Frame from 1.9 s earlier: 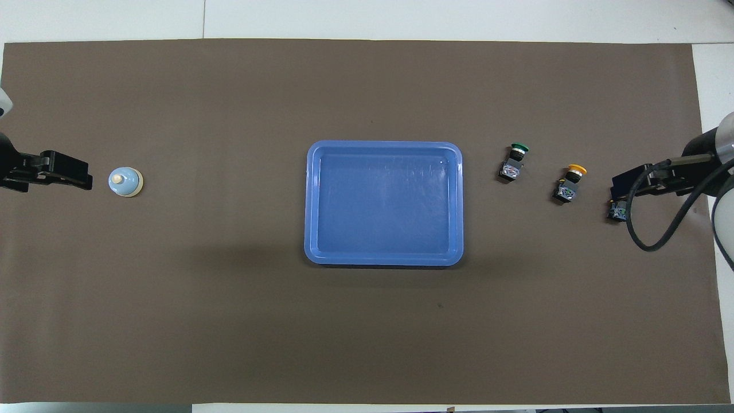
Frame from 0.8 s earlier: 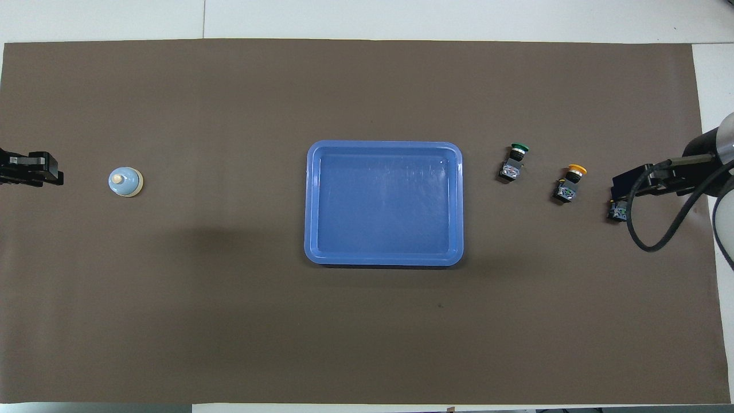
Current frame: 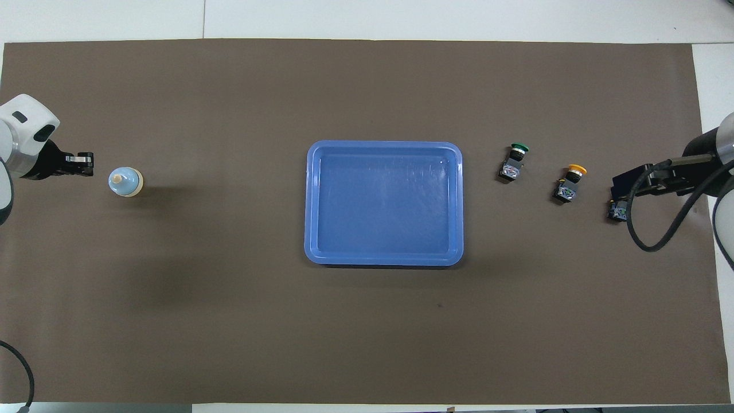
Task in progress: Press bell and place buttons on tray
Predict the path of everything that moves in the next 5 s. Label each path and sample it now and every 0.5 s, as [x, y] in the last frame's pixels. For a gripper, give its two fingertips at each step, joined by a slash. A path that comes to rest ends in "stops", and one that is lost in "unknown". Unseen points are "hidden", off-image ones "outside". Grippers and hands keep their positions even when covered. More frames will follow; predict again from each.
robot's left gripper: [86, 169]/[86, 169] [106, 172]/[105, 172] [113, 174]/[105, 175] [101, 189]/[50, 190] [91, 206]/[35, 208] [82, 201]/[24, 203] [80, 201]/[23, 203] [76, 201]/[17, 203] [72, 201]/[13, 203] stops
robot's right gripper: [676, 189]/[618, 193] [676, 189]/[618, 193] [676, 189]/[618, 193] [676, 189]/[618, 193] [676, 189]/[618, 193] [676, 189]/[618, 193] [676, 189]/[618, 193] [676, 189]/[618, 193] [676, 189]/[618, 193] [653, 179]/[598, 179] [566, 166]/[522, 157]

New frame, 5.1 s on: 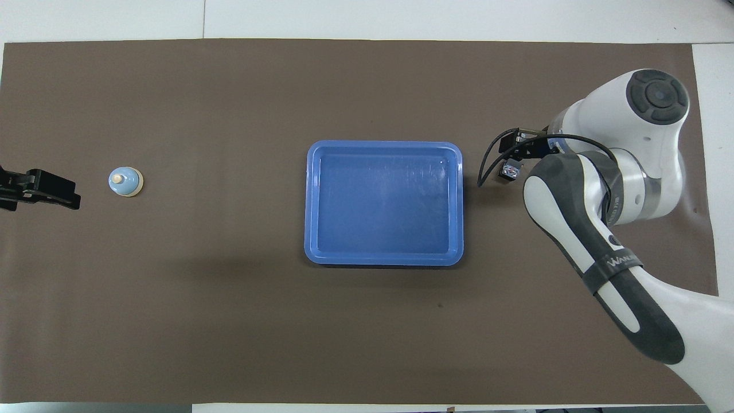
green push button: [514, 162] [514, 162] hidden hidden hidden hidden hidden [420, 192] stops
robot's right gripper: [552, 165]/[509, 156] [533, 165]/[496, 152] [521, 168]/[489, 155] [514, 171]/[498, 165] [462, 170]/[443, 166] [432, 188]/[415, 186] [430, 197]/[409, 194] [483, 185]/[439, 171] [587, 174]/[544, 155] [607, 187]/[569, 167] [578, 190]/[544, 170]

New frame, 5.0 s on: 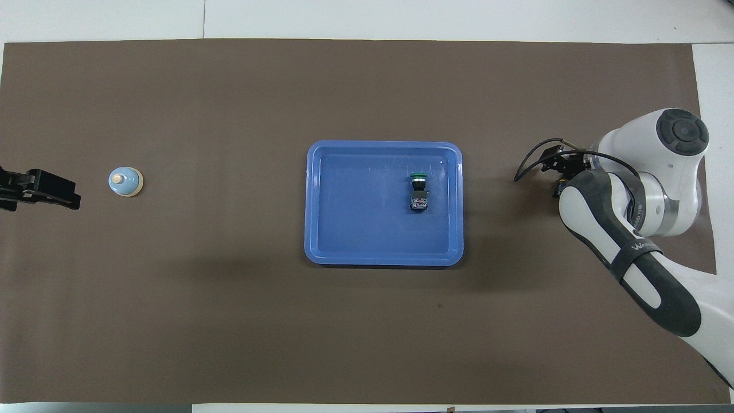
yellow push button: [570, 184] hidden hidden hidden hidden hidden hidden hidden [385, 188] stops
robot's right gripper: [577, 190]/[543, 170] [565, 193]/[550, 185] [554, 176]/[535, 168] [455, 176]/[434, 172] [396, 187]/[378, 187] [395, 191]/[377, 192] [400, 192]/[361, 189] [479, 161]/[433, 153] [632, 155]/[584, 143] [654, 192]/[613, 181] [649, 213]/[610, 203]

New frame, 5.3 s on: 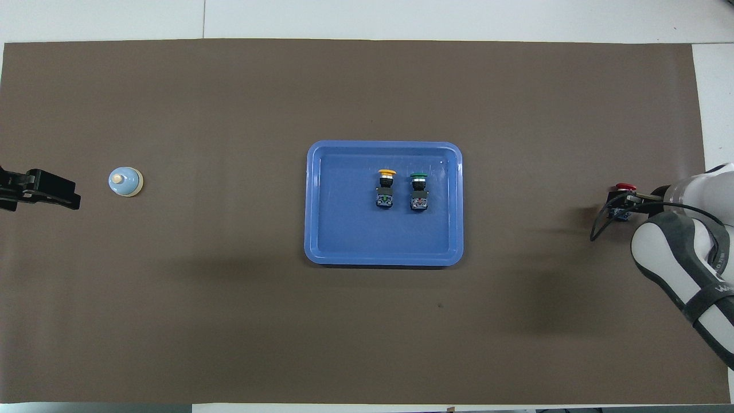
red push button: [622, 203] [620, 199] [587, 172] hidden hidden hidden hidden [346, 194] stops
robot's right gripper: [642, 215]/[608, 206] [626, 212]/[609, 207] [597, 173]/[578, 169] [479, 170]/[459, 165] [376, 185]/[358, 183] [356, 194]/[339, 195] [364, 198]/[335, 198] [462, 151]/[416, 140] [596, 139]/[544, 135] [691, 170]/[630, 167] [685, 190]/[625, 188]

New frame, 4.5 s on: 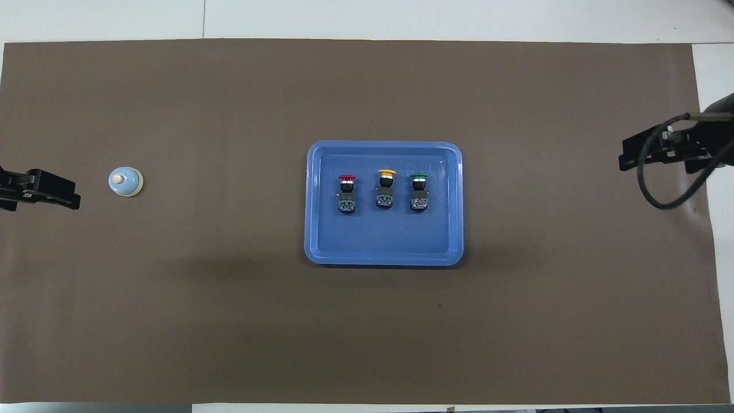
robot's left gripper: [70, 201]/[11, 204] [70, 201]/[11, 204] [70, 201]/[11, 204] [70, 201]/[11, 204] [70, 201]/[11, 204] [71, 199]/[12, 201] [54, 186]/[21, 188] [73, 170]/[73, 170] [100, 176]/[100, 176] [114, 179]/[113, 179] [105, 169]/[67, 172]
robot's right gripper: [686, 166]/[626, 163] [686, 191]/[626, 189] [674, 187]/[616, 185] [674, 187]/[617, 185] [682, 185]/[623, 184] stops

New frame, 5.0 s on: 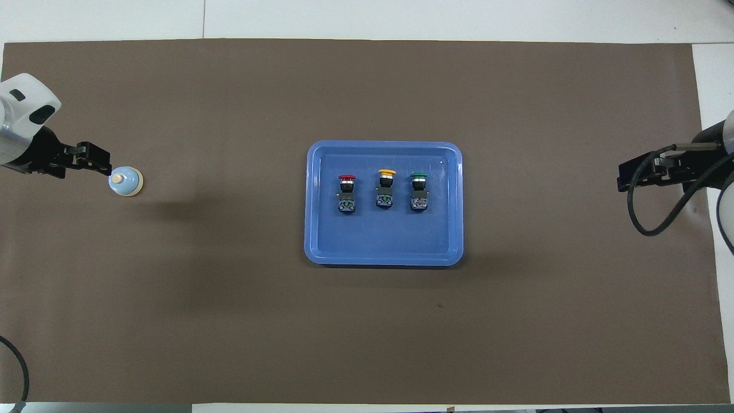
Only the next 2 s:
robot's left gripper: [103, 168]/[60, 171] [73, 205]/[16, 208] [80, 209]/[24, 212] [78, 199]/[21, 202] [78, 196]/[21, 199]

